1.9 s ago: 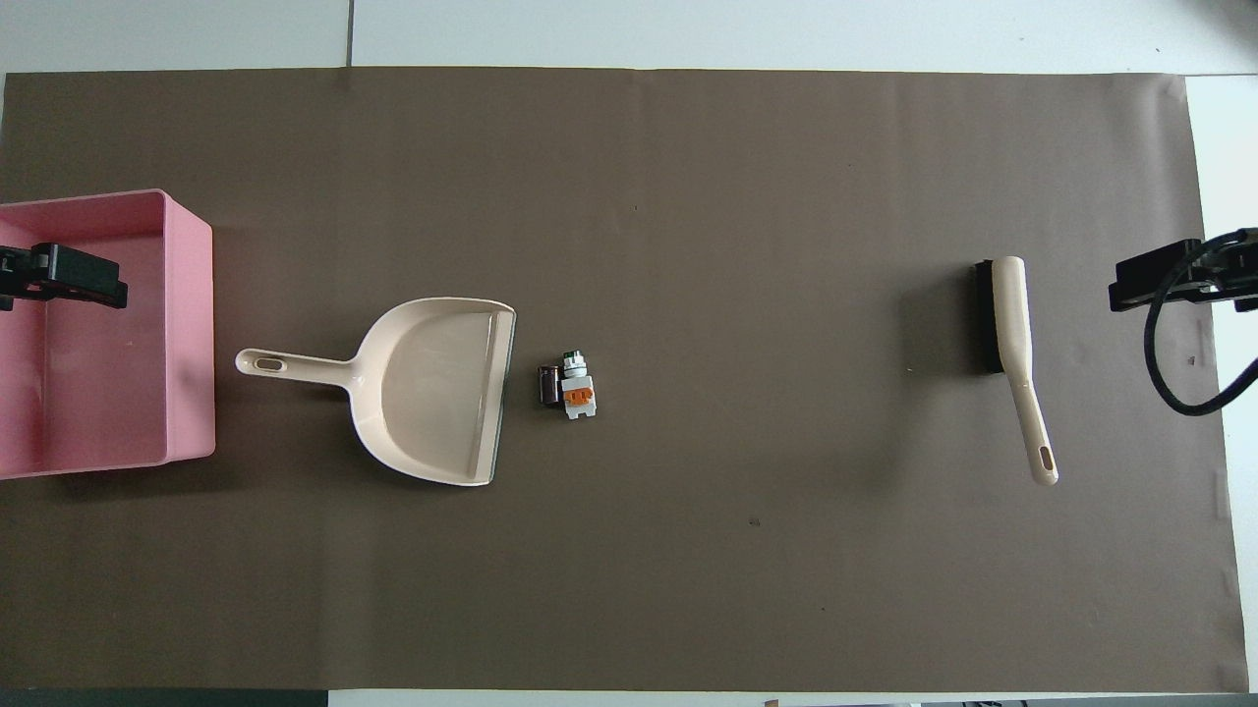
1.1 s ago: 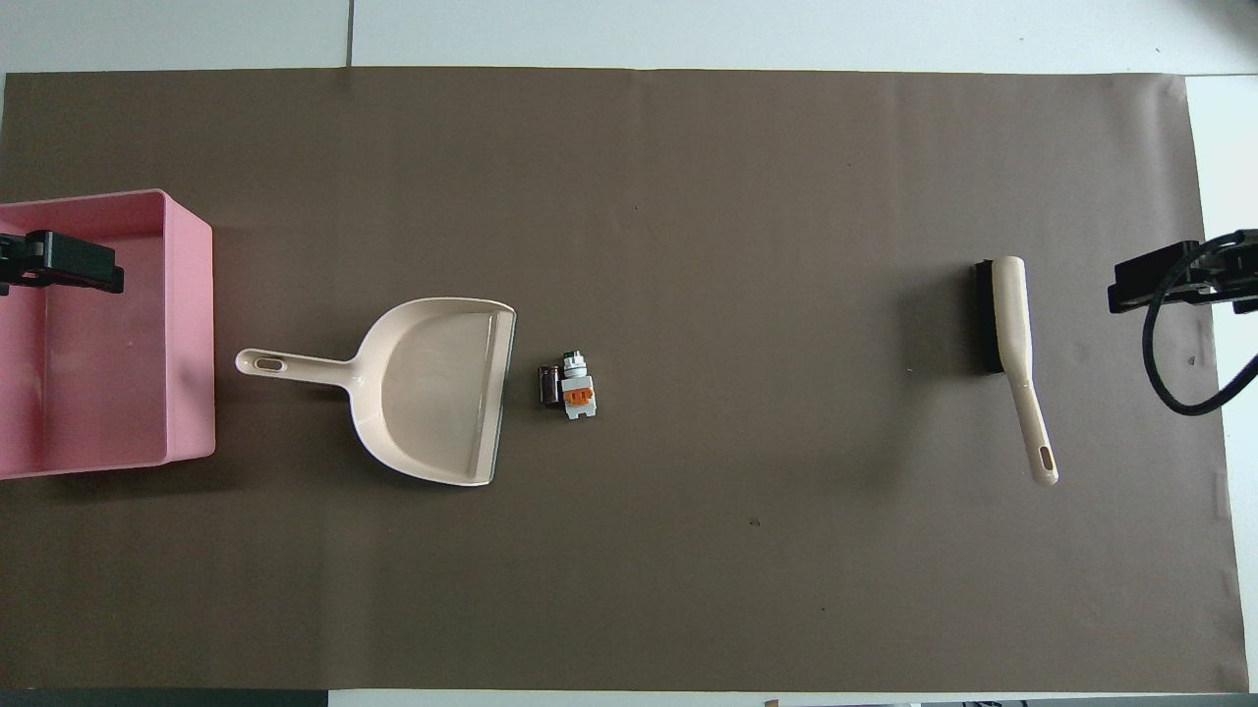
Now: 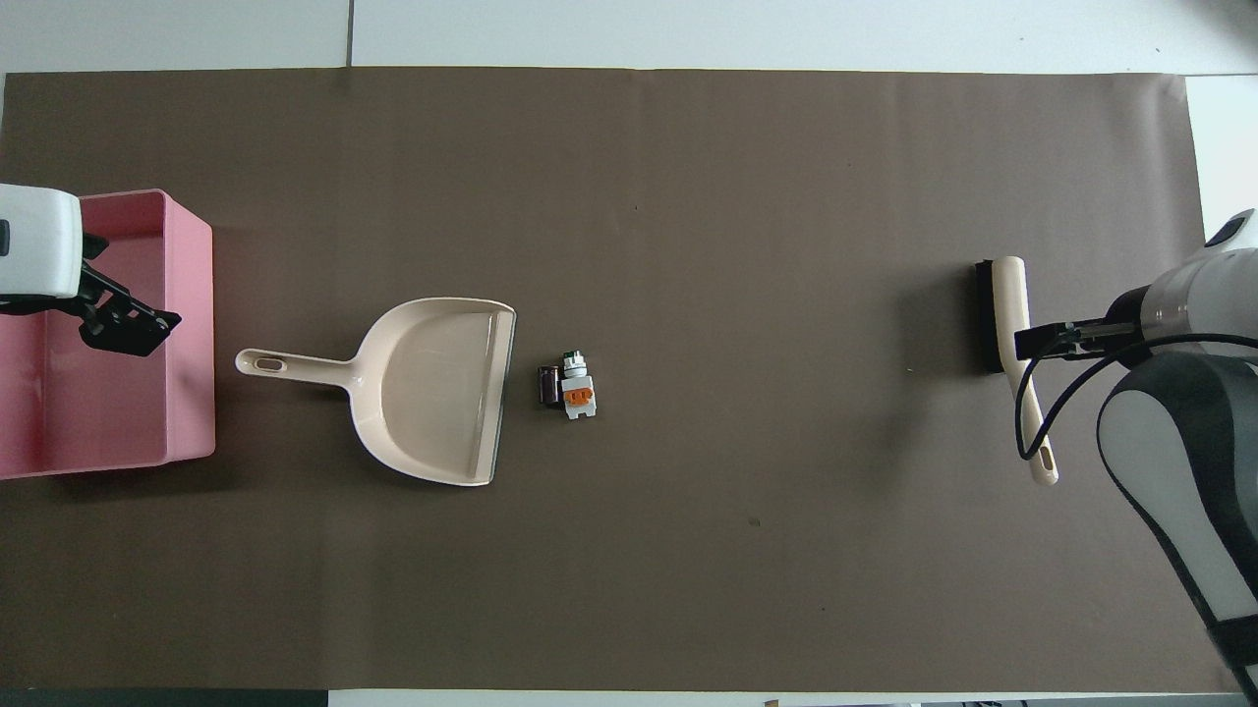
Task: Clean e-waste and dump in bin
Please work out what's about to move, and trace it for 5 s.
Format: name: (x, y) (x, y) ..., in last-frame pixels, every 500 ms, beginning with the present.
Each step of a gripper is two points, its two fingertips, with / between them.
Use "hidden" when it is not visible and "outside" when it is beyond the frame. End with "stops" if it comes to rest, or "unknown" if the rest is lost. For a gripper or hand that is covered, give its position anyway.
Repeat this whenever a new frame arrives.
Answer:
beige brush with black bristles: (1012, 357) (1012, 357) (1012, 357) (1012, 357) (1005, 356) (971, 347) (876, 349) (765, 401) (679, 424) (601, 432) (530, 440)
white push-button switch: (578, 387) (578, 387) (578, 387) (578, 387) (578, 387) (578, 387) (578, 387) (578, 387) (578, 387) (561, 385) (498, 395)
robot's left gripper: (165, 321)/(97, 251) (241, 379)/(221, 297) (267, 407)/(270, 329) (302, 419)/(310, 347) (310, 419)/(317, 350) (314, 399)/(317, 361) (310, 384)/(311, 360) (292, 384)/(295, 359) (316, 379)/(316, 354) (331, 379)/(331, 354) (337, 385)/(337, 360)
robot's right gripper: (1108, 344)/(1023, 349) (1075, 386)/(1002, 388) (1070, 398)/(999, 401) (1054, 404)/(1001, 406) (1030, 408)/(1011, 409) (1007, 392)/(988, 394) (898, 399)/(878, 401) (768, 457)/(747, 458) (702, 472)/(681, 475) (623, 475)/(604, 478) (554, 484)/(535, 487)

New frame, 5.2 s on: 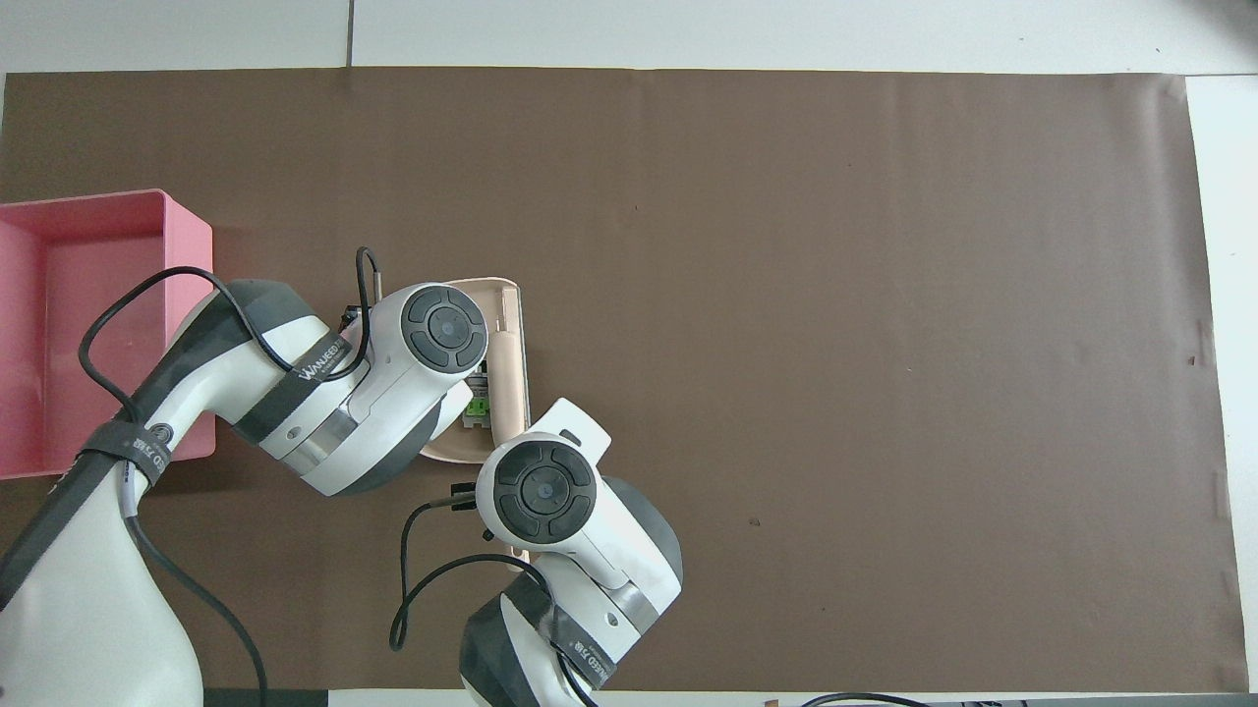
beige dustpan: (421, 369) (425, 365) (371, 357) (252, 333) (82, 295) (23, 310) (9, 322) (8, 328) (4, 326) (61, 313) (272, 346)
beige brush with black bristles: (509, 442) (485, 436) (652, 371) (870, 314) (1022, 312) (1029, 353) (1037, 369) stops
white push-button switch: (476, 399) hidden (402, 382) (281, 363) (104, 330) (20, 340) (2, 355) hidden hidden hidden hidden
small black electronic component: hidden hidden hidden (244, 358) (63, 328) hidden hidden (153, 385) (153, 390) hidden hidden
robot's left gripper: (339, 387)/(339, 362) (344, 377)/(345, 353) (304, 371)/(306, 347) (167, 353)/(167, 325) outside outside outside outside outside outside (151, 334)/(158, 306)
robot's right gripper: (527, 488)/(507, 490) (499, 486)/(479, 489) (655, 438)/(631, 438) (928, 349)/(903, 347) (1052, 366)/(1030, 366) (1044, 408)/(1024, 407) (1060, 423)/(1040, 422) (1058, 421)/(1038, 421) (1056, 421)/(1036, 422) (1055, 422)/(1034, 423) (1082, 360)/(1005, 366)

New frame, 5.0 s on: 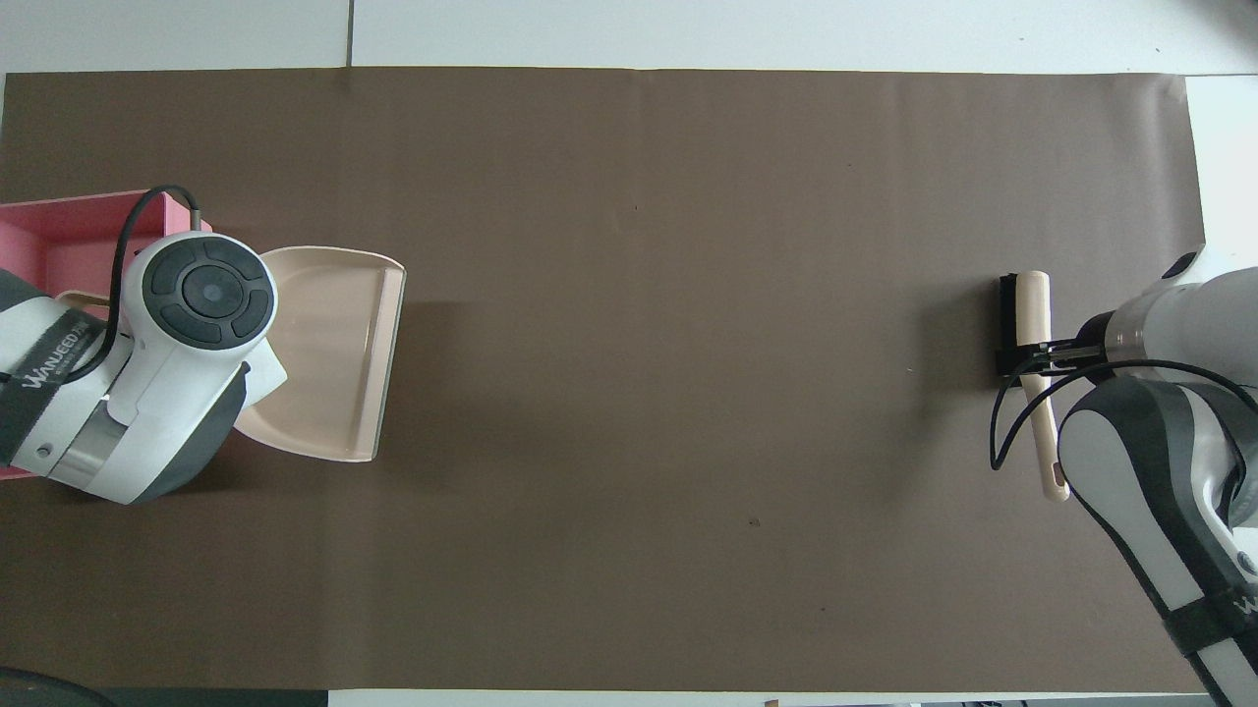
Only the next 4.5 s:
beige dustpan: (279, 348) (373, 373) (400, 383) stops
robot's left gripper: (158, 336)/(165, 308) (275, 371)/(279, 344) (305, 373)/(310, 348) (293, 383)/(300, 341) (225, 414)/(209, 338) (205, 406)/(136, 357) (202, 303)/(109, 296) (120, 257)/(13, 257) (120, 299)/(14, 301) (116, 301)/(9, 302)
robot's right gripper: (1084, 357)/(1006, 362) (1187, 296)/(1088, 291) outside/(1210, 277) outside/(1172, 275) outside/(1178, 289) outside/(1159, 293) outside/(1145, 300) stops

